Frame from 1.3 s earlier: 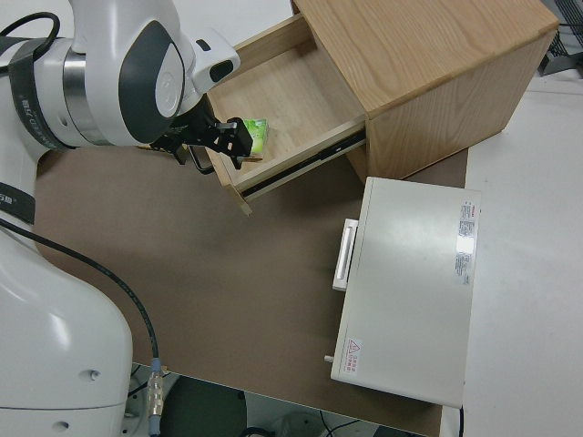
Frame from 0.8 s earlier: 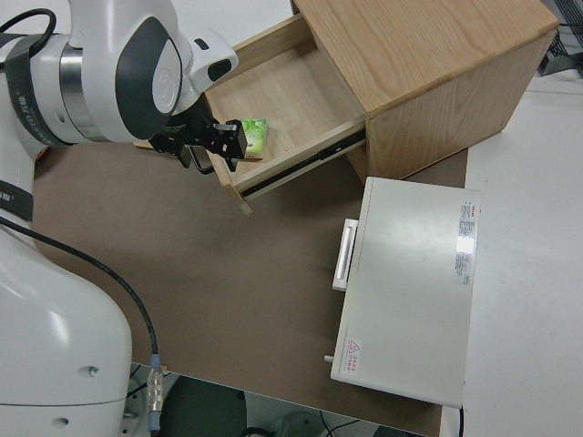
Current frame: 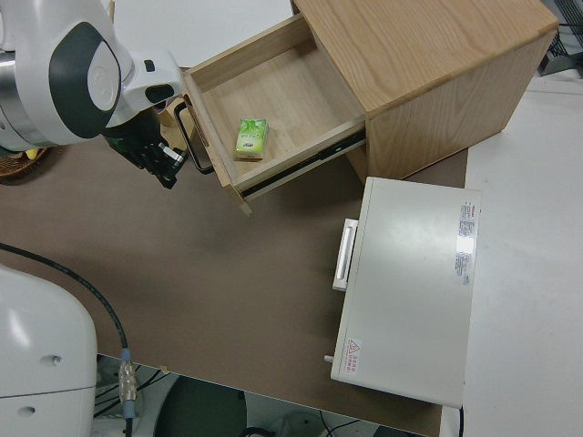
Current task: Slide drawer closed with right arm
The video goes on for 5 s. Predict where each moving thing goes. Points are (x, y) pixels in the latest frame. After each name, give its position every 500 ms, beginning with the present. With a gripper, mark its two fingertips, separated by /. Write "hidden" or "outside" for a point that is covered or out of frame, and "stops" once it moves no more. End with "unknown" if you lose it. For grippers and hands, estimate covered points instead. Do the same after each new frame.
wooden drawer with black handle: (270, 113) (270, 113) (270, 113) (270, 113) (270, 113) (271, 112) (277, 109) (303, 96) (328, 83) (350, 72) (370, 62)
green tissue pack: (251, 138) (251, 138) (251, 138) (251, 138) (251, 138) (252, 138) (259, 134) (285, 121) (311, 107) hidden hidden
robot's right gripper: (171, 185)/(171, 185) (137, 194)/(137, 194) (147, 188)/(147, 188) (169, 179)/(169, 178) (179, 177)/(179, 177) (188, 169)/(188, 169) (197, 150)/(196, 150) (225, 141)/(225, 141) (251, 129)/(251, 129) (287, 113)/(287, 112) (313, 99)/(313, 98)

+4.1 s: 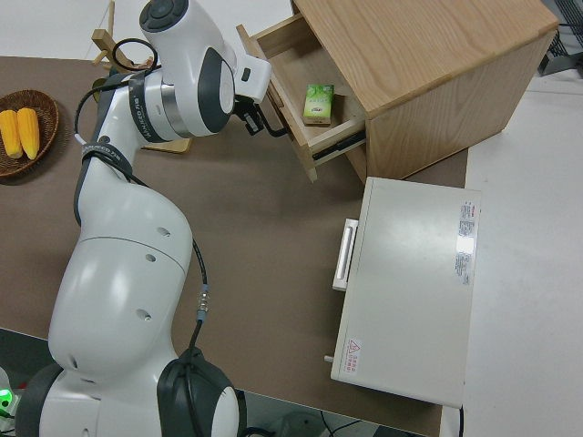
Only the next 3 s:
wooden drawer with black handle: (335, 79) (355, 69) (375, 59) (394, 50) stops
robot's right gripper: (261, 124)/(261, 124) (293, 109)/(293, 109) (315, 97)/(315, 97) (315, 92)/(315, 91) (251, 105)/(251, 105) (240, 137)/(225, 133) (244, 154)/(194, 151)

